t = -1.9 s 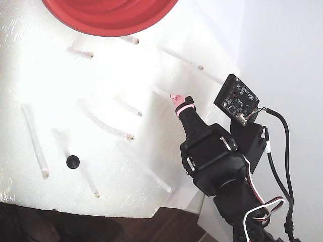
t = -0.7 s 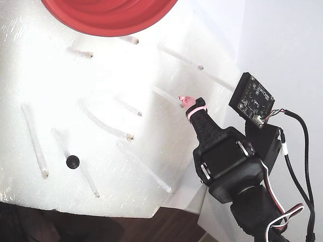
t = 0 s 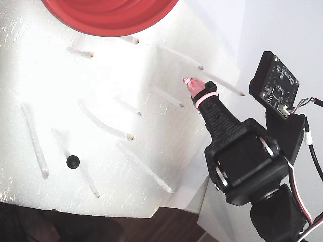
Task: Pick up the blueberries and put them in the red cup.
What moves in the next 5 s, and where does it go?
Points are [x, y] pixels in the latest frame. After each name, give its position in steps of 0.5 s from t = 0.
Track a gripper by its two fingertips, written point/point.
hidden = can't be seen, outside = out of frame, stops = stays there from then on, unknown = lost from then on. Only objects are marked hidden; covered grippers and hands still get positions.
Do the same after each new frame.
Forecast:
black gripper with pink fingertips: [190, 79]/[196, 88] [172, 64]/[180, 76] [163, 39]/[172, 53] [144, 21]/[158, 29] [125, 4]/[145, 5] [124, 0]/[146, 0] [126, 0]/[150, 0] [129, 0]/[154, 0] [129, 14]/[168, 30] [129, 46]/[166, 59] [126, 97]/[162, 102]

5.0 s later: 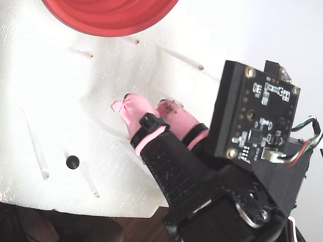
black gripper with pink fingertips: [126, 97]/[162, 102] [123, 136]/[158, 136] [115, 175]/[146, 171] [106, 201]/[137, 195] [94, 216]/[124, 210] [82, 216]/[110, 212] [74, 213]/[102, 208] [65, 196]/[93, 191] [68, 178]/[95, 174] [62, 173]/[89, 169] [57, 167]/[84, 164]

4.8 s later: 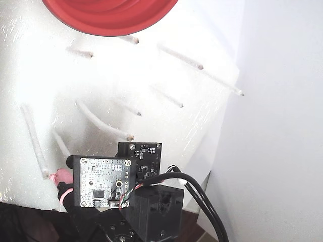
dark blueberry: [73, 162] [73, 162] hidden hidden hidden hidden hidden [95, 166] [98, 176] [106, 160] [118, 133]
black gripper with pink fingertips: [58, 170]/[85, 166] [57, 163]/[83, 160] [57, 159]/[80, 157] [59, 157]/[78, 156] [61, 155]/[76, 156] [67, 152]/[82, 153] [74, 155]/[91, 155] [81, 161]/[98, 161] [82, 171]/[101, 170] [89, 153]/[110, 153] [99, 125]/[123, 126]

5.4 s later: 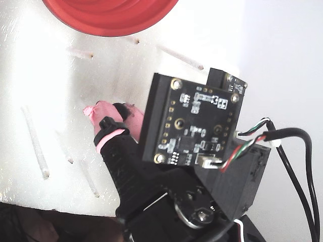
dark blueberry: [119, 112] [130, 74] [137, 41] [138, 19] hidden hidden hidden hidden hidden hidden hidden
black gripper with pink fingertips: [99, 103]/[124, 105] [109, 63]/[135, 67] [116, 29]/[142, 34] [116, 5]/[143, 12] [113, 0]/[150, 4] [135, 21]/[169, 32] [172, 57]/[192, 72] [210, 101]/[215, 116] [242, 140]/[237, 156] [271, 180]/[259, 194] [290, 232]/[275, 241]

